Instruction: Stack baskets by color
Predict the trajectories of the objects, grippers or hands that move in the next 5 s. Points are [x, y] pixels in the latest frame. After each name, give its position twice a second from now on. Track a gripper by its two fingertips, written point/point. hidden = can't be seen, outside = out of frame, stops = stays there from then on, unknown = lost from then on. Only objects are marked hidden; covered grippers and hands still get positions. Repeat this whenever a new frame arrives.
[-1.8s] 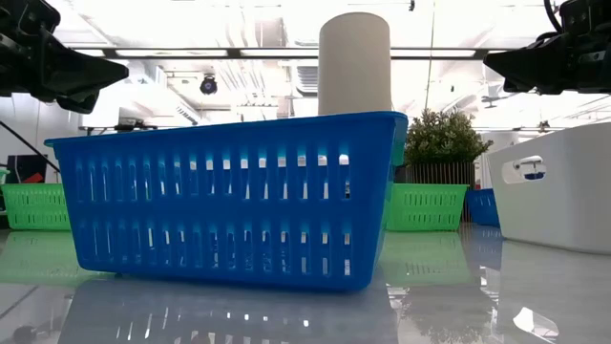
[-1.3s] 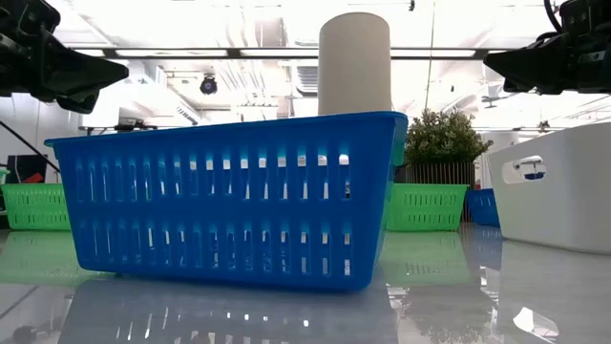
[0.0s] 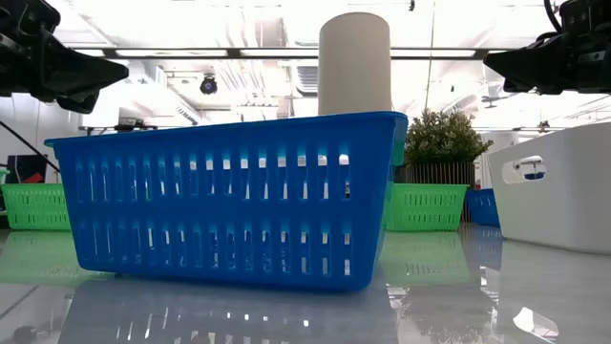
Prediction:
robot's left gripper: [123, 80]/[122, 79] [123, 80]/[122, 79] [123, 80]/[122, 79] [123, 80]/[122, 79] [123, 21]/[123, 20] outside outside outside outside outside outside
robot's right gripper: [487, 67]/[486, 67] [487, 67]/[486, 67] [487, 67]/[486, 67] [485, 61]/[485, 61] [499, 38]/[499, 38] [461, 26]/[461, 26] [420, 33]/[420, 33] [413, 84]/[413, 84] [436, 133]/[436, 133] [433, 157]/[429, 157] [427, 172]/[415, 167]

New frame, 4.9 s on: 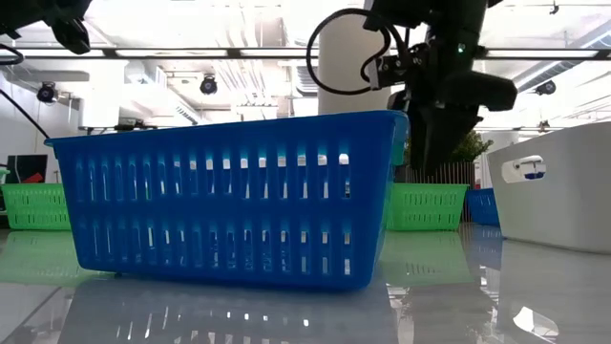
green slotted basket: [424, 206] [424, 206] [420, 206] [411, 177] [399, 129] [373, 85] [342, 42] [319, 45] [309, 46] [311, 40] [309, 52]
robot's left gripper: outside outside outside outside outside outside outside outside outside outside [264, 10]/[263, 10]
robot's right gripper: [428, 166]/[416, 162] [422, 193]/[414, 189] [419, 201]/[414, 198] [407, 185]/[407, 185] [400, 119]/[400, 119] [383, 3]/[383, 3] outside outside outside outside outside/[350, 9]

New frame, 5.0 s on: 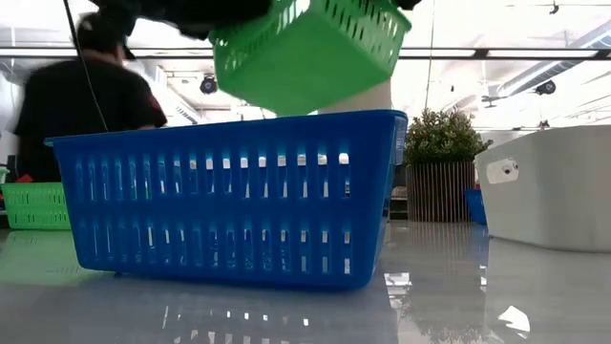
green slotted basket: [309, 52] [249, 68] [188, 84] [134, 99] [109, 109] [96, 128] [64, 189] [59, 201] stops
robot's left gripper: [264, 10]/[263, 10] [208, 17]/[208, 17] [154, 59]/[154, 59] [99, 72]/[99, 72] [83, 88]/[83, 88] [78, 120]/[78, 120] [102, 126]/[90, 129] [126, 122]/[111, 124] [207, 88]/[198, 86] [235, 96]/[228, 93] [268, 143]/[261, 146]
robot's right gripper: outside/[350, 9] outside outside outside outside/[416, 6] outside/[418, 11] outside/[419, 13] outside/[419, 15] [413, 25]/[403, 41] [424, 60]/[418, 73] [432, 69]/[425, 81]

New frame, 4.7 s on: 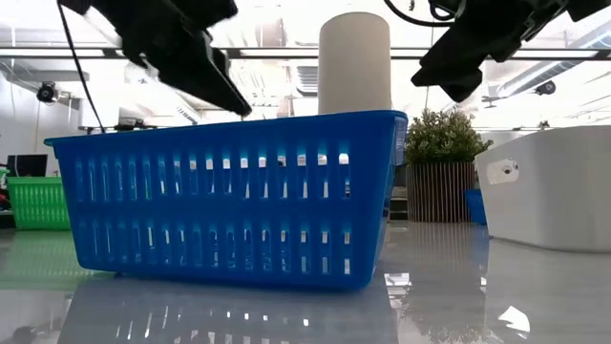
white plastic basket: hidden hidden hidden hidden hidden [208, 108] [190, 118] hidden hidden hidden hidden
robot's left gripper: [249, 113]/[243, 111] [271, 161]/[265, 167] [269, 185]/[262, 192] [261, 199]/[260, 199] [232, 141]/[232, 141] [182, 98]/[182, 98] [173, 116]/[173, 116] [165, 151]/[165, 151] [163, 164]/[163, 164] [161, 158]/[161, 158] [156, 163]/[156, 163]
robot's right gripper: [426, 59]/[419, 72] [432, 69]/[425, 81] [435, 73]/[427, 85] stops

